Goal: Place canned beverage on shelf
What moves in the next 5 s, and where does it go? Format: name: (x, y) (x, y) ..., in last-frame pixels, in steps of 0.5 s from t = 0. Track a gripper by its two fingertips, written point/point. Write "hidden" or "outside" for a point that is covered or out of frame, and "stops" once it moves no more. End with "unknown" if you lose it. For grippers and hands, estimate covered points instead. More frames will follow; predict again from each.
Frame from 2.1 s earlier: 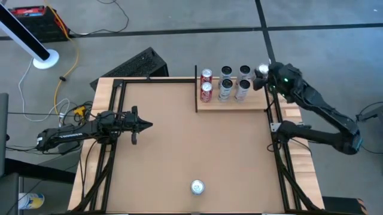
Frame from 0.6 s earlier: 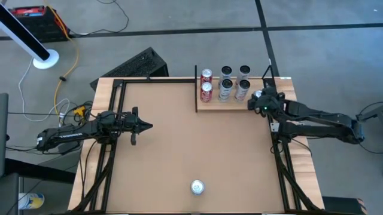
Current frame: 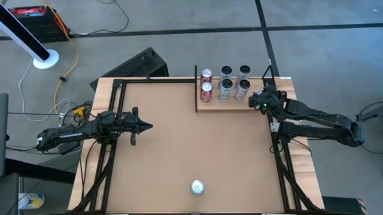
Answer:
robot's right gripper: (254, 92)/(267, 90) (255, 87)/(266, 86) (246, 95)/(254, 91) (264, 107)/(264, 106) (265, 103)/(265, 103) (264, 97)/(264, 97) (262, 92)/(263, 92) (263, 99)/(263, 99) (262, 93)/(262, 93) (264, 92)/(264, 92) (265, 87)/(265, 87)

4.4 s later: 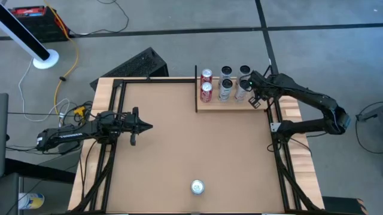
robot's left gripper: (153, 127)/(153, 127) (153, 127)/(153, 127) (153, 127)/(153, 127) (153, 127)/(153, 127) (153, 127)/(153, 127) (153, 128)/(153, 128) (153, 129)/(153, 129) (153, 130)/(153, 130) (153, 128)/(153, 128) (157, 151)/(157, 151) (182, 195)/(182, 195)
robot's right gripper: (264, 93)/(264, 93) (265, 89)/(265, 88) (264, 84)/(264, 84) (262, 88)/(262, 88) (265, 85)/(265, 85) (262, 86)/(262, 86) (261, 83)/(261, 83) (262, 82)/(262, 82) (246, 85)/(247, 85) (222, 116)/(222, 116) (221, 128)/(221, 128)

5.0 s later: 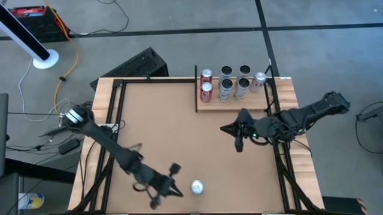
silver soda can: (197, 188) (197, 188) (197, 188) (197, 187) (196, 186) (196, 183) (197, 176) (198, 162) (202, 149) (203, 142) (203, 142)
robot's left gripper: (182, 195)/(182, 195) (207, 188)/(204, 198) (204, 178)/(201, 197) (206, 178)/(206, 197) (201, 174)/(204, 193) (195, 174)/(199, 190) (194, 169)/(197, 182) (195, 156)/(196, 169) (202, 139)/(203, 151) (204, 133)/(204, 145) (203, 135)/(203, 149)
robot's right gripper: (221, 128)/(221, 128) (226, 141)/(226, 141) (227, 143)/(227, 142) (227, 141)/(227, 141) (227, 141)/(228, 141) (227, 140)/(227, 139) (227, 140)/(227, 140) (226, 142)/(226, 141) (222, 148)/(222, 147) stops

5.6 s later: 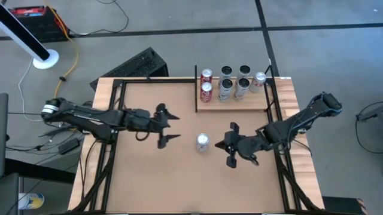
silver soda can: (203, 143) (203, 143) (203, 143) (203, 143) (203, 143) (204, 142) (217, 134) (241, 113) (254, 100) (257, 97) (258, 95)
robot's left gripper: (181, 119)/(182, 135) (165, 123)/(166, 137) (164, 121)/(165, 136) stops
robot's right gripper: (216, 146)/(216, 145) (200, 143)/(201, 135) (202, 142)/(201, 127) (205, 146)/(201, 131) (204, 148)/(201, 133) (203, 148)/(200, 134) (211, 143)/(208, 130) (241, 118)/(244, 105) (254, 104)/(260, 92) (253, 102)/(259, 91) (255, 97)/(262, 88)

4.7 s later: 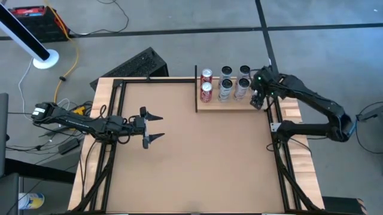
robot's right gripper: (253, 98)/(260, 88) (255, 96)/(262, 87) (253, 97)/(261, 88) (253, 97)/(261, 87) (253, 97)/(261, 87) (253, 97)/(262, 86) (253, 96)/(261, 85) (252, 98)/(260, 87) (254, 102)/(256, 98) (258, 97)/(258, 97) (259, 94)/(259, 94)

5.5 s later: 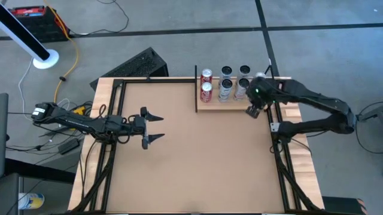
robot's left gripper: (164, 119)/(165, 134) (165, 116)/(166, 130) (152, 113)/(152, 116) (154, 122)/(154, 122) (152, 124)/(152, 124) stops
robot's right gripper: (251, 100)/(251, 100) (222, 117)/(222, 117) (218, 117)/(218, 116) (206, 123)/(206, 123) (219, 122)/(219, 122) (229, 116)/(229, 116) (231, 117)/(231, 116) stops

